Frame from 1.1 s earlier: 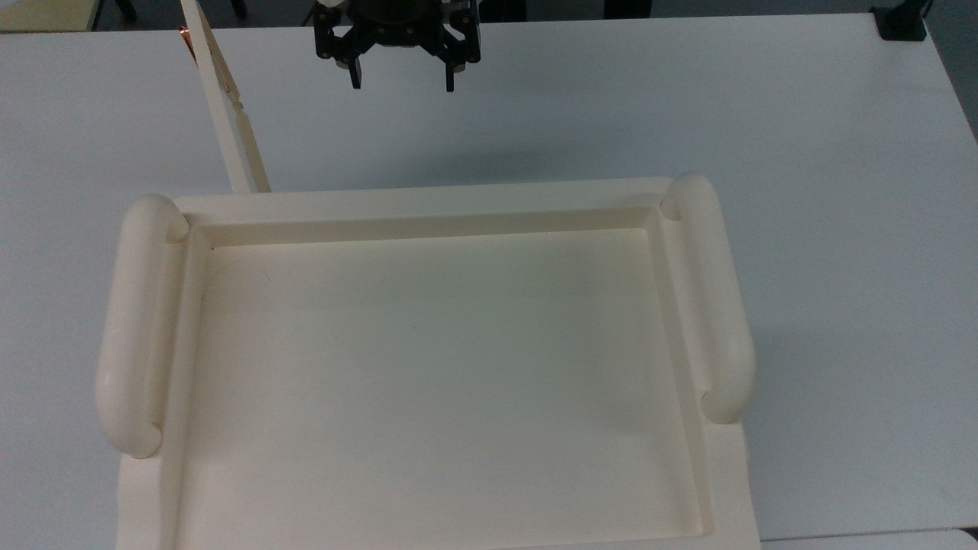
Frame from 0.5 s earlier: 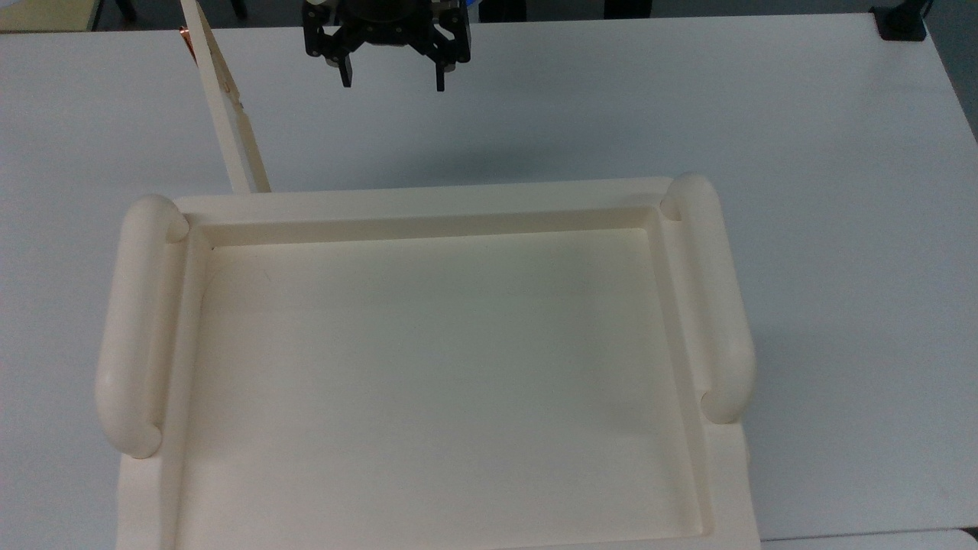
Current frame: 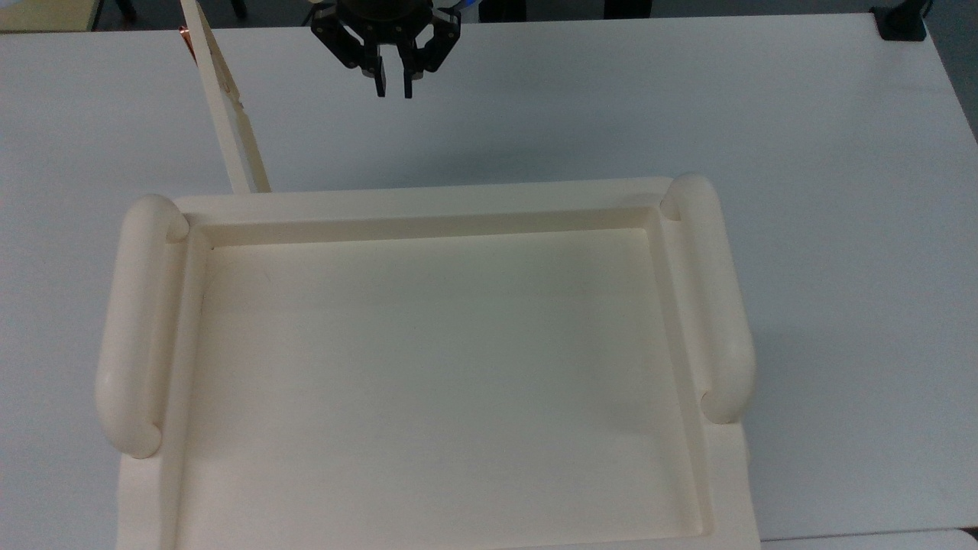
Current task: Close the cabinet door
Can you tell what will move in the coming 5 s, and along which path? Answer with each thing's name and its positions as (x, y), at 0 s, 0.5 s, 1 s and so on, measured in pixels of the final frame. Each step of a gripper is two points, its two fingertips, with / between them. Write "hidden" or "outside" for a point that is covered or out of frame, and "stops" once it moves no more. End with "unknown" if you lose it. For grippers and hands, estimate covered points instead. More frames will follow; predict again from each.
cream cabinet door: (234, 134) (234, 134) (234, 134) (234, 134) (234, 134) (271, 140) (377, 155) (427, 205) (440, 227) hidden hidden
gripper: (383, 91)/(411, 93) (395, 87)/(396, 87) (339, 18)/(340, 18) outside outside (188, 51)/(189, 51) (315, 59)/(316, 59) (334, 73)/(335, 73) (418, 157)/(419, 157) (428, 218)/(429, 218) (427, 228)/(428, 228)

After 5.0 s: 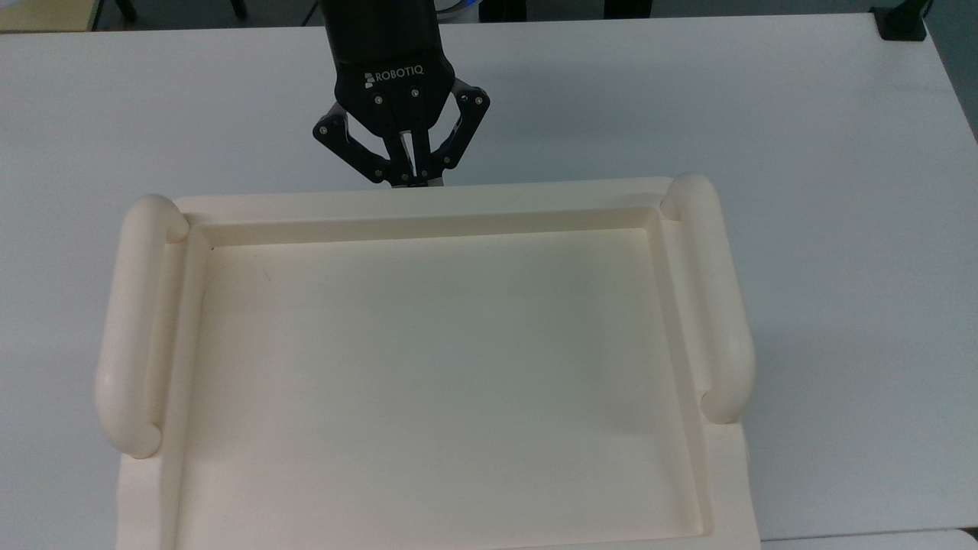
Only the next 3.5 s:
gripper: (427, 228)/(428, 228) (428, 240)/(429, 240) (423, 243)/(424, 243) (424, 246)/(425, 246) (371, 144)/(375, 143) (348, 82)/(361, 82) (338, 64)/(408, 61) (311, 56)/(398, 59)

